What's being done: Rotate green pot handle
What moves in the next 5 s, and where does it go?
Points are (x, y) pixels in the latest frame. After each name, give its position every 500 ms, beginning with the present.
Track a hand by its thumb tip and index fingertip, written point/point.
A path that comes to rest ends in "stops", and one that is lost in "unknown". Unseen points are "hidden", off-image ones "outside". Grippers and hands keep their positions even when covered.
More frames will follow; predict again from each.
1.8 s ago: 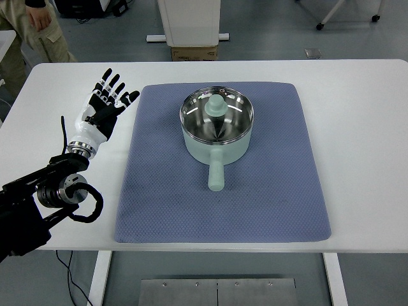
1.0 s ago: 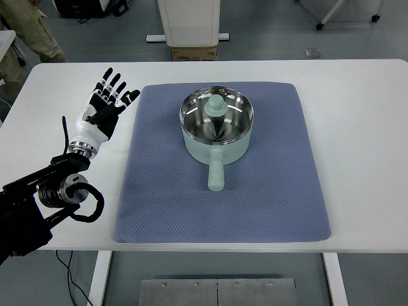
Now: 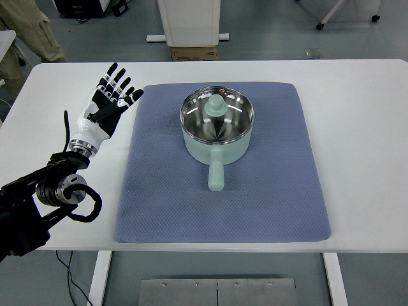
black and white robot hand: (142, 92)/(115, 64) (138, 87)/(113, 59) (140, 78)/(114, 29) (154, 75)/(132, 16) (166, 73)/(150, 5) (187, 79)/(178, 0) (227, 99)/(242, 3) (256, 170)/(317, 101) (250, 197)/(326, 153) (253, 202)/(328, 155) (262, 202)/(335, 145)

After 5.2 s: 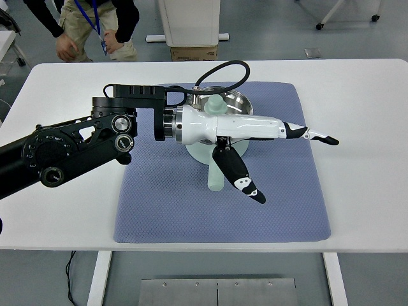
black and white robot hand: (264, 201)/(337, 143) (270, 183)/(339, 115) (256, 188)/(329, 143) (240, 198)/(312, 166) (220, 218)/(296, 203) (216, 212)/(293, 192) (203, 208)/(276, 202) (186, 209)/(255, 211) (176, 197)/(242, 204) (172, 196)/(236, 207) (168, 190)/(230, 205)

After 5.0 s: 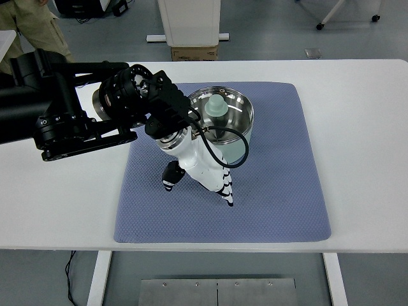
green pot with lid: (217, 129) (216, 129) (214, 129) (212, 128) (208, 127) (205, 126) (205, 126) (205, 126) (203, 123) (200, 120) (200, 120)
black and white robot hand: (168, 190)/(231, 205) (163, 187)/(224, 205) (156, 182)/(215, 203) (146, 173)/(203, 195) (135, 166)/(189, 190) (128, 160)/(182, 185) (120, 164)/(171, 190) (120, 162)/(171, 188) (117, 154)/(169, 178) (113, 146)/(163, 169) (112, 143)/(162, 167)

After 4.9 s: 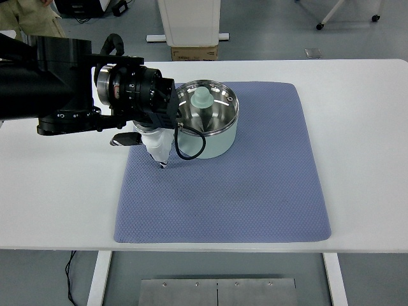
black and white robot hand: (112, 143)/(162, 168) (114, 139)/(164, 164) (108, 137)/(158, 162) (103, 132)/(152, 156) (97, 127)/(147, 150) (106, 132)/(155, 156) (123, 147)/(171, 175) (160, 170)/(213, 197) (230, 185)/(303, 176) (266, 134)/(328, 76) (244, 106)/(286, 46)

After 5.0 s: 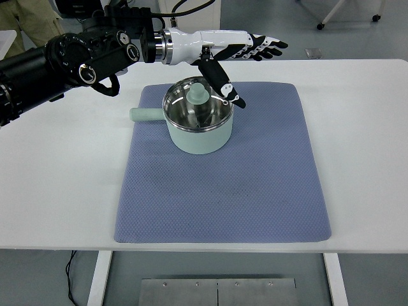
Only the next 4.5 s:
black and white robot hand: (244, 106)/(286, 46) (241, 99)/(269, 37) (240, 81)/(249, 20) (210, 59)/(202, 10) (168, 60)/(151, 23) (142, 65)/(118, 37) (138, 69)/(113, 45) (144, 75)/(118, 53) (154, 84)/(128, 63) (154, 82)/(129, 60)

